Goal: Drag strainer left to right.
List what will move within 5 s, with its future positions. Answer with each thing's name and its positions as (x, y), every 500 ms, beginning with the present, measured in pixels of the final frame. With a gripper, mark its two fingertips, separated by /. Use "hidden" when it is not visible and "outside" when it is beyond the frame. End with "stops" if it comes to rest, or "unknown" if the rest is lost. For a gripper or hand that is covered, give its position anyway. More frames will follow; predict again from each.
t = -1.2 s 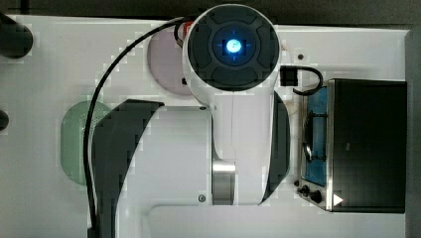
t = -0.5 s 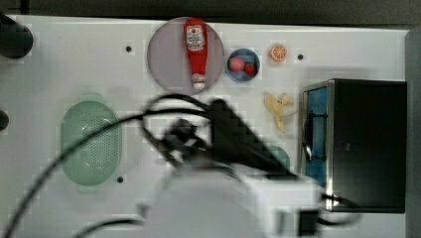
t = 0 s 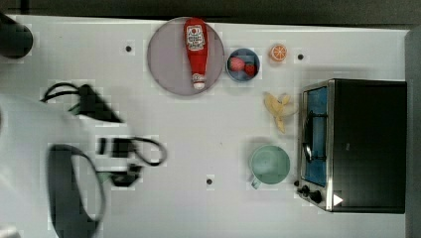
green oval strainer: (91, 143) (91, 143) (91, 143) (91, 143) (94, 142) (99, 141) (115, 140) (141, 140) (167, 139) (189, 140) (210, 143)
gripper: (130, 169)/(104, 137) (69, 178)/(56, 145) (68, 161)/(64, 131) (108, 160)/(108, 133) (119, 157)/(121, 131) (120, 155)/(123, 129) (134, 156)/(138, 130) (152, 155)/(155, 129) (183, 152)/(187, 126) (211, 153)/(214, 127) (228, 153)/(231, 126)

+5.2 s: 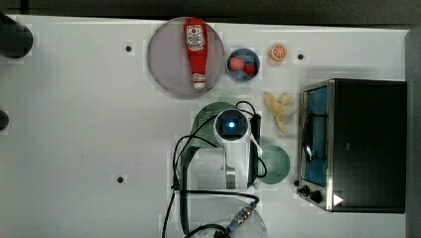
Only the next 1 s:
gripper: (233, 156)/(235, 130) (222, 155)/(220, 128) (219, 157)/(206, 123)

